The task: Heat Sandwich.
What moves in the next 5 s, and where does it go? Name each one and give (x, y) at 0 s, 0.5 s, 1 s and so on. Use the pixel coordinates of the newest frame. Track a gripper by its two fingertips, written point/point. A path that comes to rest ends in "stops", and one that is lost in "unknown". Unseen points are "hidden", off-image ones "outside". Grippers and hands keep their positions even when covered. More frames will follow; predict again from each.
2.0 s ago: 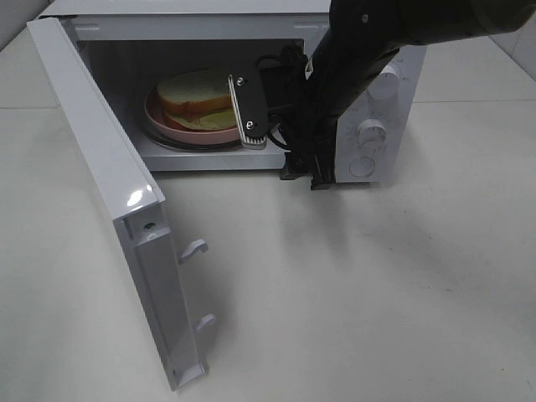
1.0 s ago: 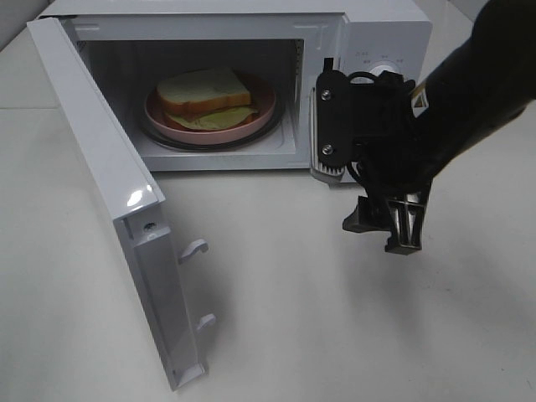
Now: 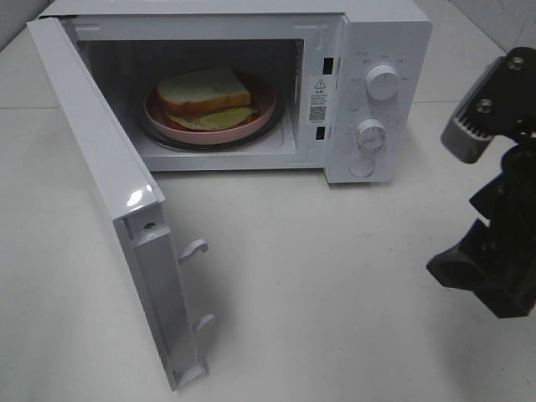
right gripper: (428, 266)/(470, 201) (488, 282)/(534, 219) outside outside outside outside outside outside outside outside outside

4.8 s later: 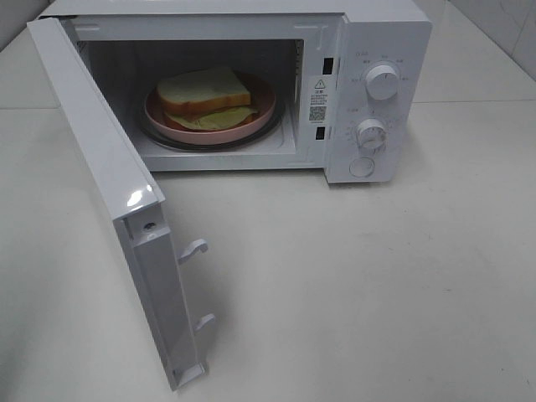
white microwave door: (116, 189) (116, 189) (116, 189) (116, 189) (116, 189) (124, 186) (164, 168) (192, 143) (195, 130) (198, 117) (199, 109)
left gripper: outside outside outside outside outside (68, 136)/(71, 142) (107, 129)/(111, 136) (156, 118)/(160, 124) (202, 104)/(206, 110) (247, 90)/(252, 96) (290, 82)/(295, 88)

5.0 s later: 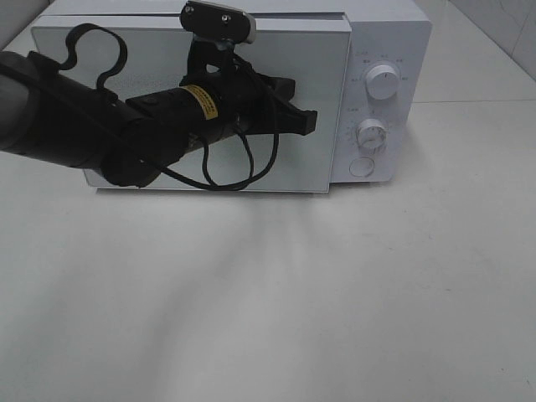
left gripper: (289, 82)/(294, 88) (302, 79)/(307, 85) (313, 76)/(318, 82) (306, 71)/(312, 76) (299, 65)/(305, 70) (287, 89)/(294, 94) (273, 123)/(281, 128) (256, 157)/(265, 163) (134, 132)/(144, 136) outside outside

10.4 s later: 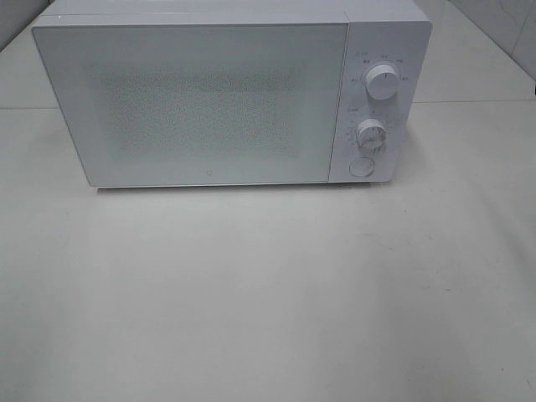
right gripper: outside (511, 100)/(534, 100) (442, 121)/(498, 122) (403, 132)/(462, 134) (386, 152)/(447, 153) (386, 157)/(447, 158) (375, 149)/(429, 150) (356, 141)/(405, 141) (346, 131)/(393, 131) stops

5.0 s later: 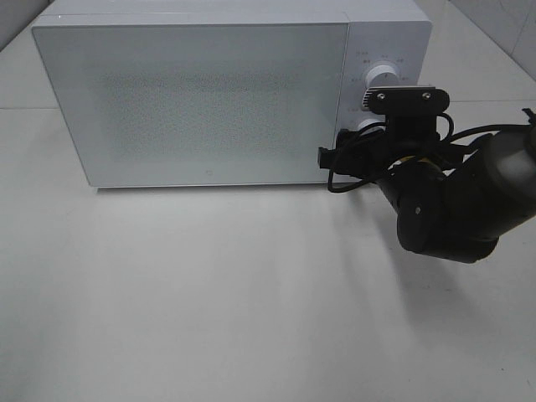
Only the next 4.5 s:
right gripper: (343, 134)/(390, 134) (351, 133)/(387, 134) (355, 132)/(384, 135) (358, 128)/(383, 140) (363, 123)/(379, 145) (369, 120)/(373, 148) (374, 120)/(368, 148) (376, 120)/(366, 147) (376, 120)/(366, 147) (389, 110)/(370, 162)

